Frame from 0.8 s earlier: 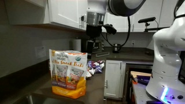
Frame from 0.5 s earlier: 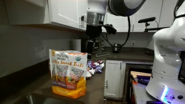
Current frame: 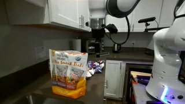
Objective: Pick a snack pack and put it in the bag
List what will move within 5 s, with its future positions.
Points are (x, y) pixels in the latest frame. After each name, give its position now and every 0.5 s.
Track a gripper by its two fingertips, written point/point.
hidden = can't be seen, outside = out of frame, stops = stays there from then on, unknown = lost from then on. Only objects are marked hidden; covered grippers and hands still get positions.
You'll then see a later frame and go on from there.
gripper: (99, 51)/(98, 57) (98, 54)/(95, 59) (92, 64)/(87, 68) (88, 69)/(82, 73) (87, 75)/(83, 79) (85, 76)/(82, 78) (84, 71)/(84, 71) (84, 60)/(83, 60) (85, 58)/(82, 60) (89, 65)/(84, 70) (87, 70)/(82, 75)

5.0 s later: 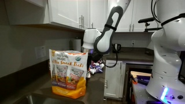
small orange and white snack pack: (85, 75) (86, 76) (86, 76) (85, 73) (87, 57) (87, 44) (84, 39) (75, 42) (68, 47) hidden hidden
gripper: (87, 70)/(82, 75) (86, 72)/(82, 77) (85, 75)/(83, 78) (87, 71)/(86, 71) (86, 56)/(86, 57) (85, 44)/(85, 44) (82, 39)/(82, 39) (72, 40)/(71, 40) (66, 47)/(65, 47) (69, 48)/(66, 48) (76, 43)/(69, 44)

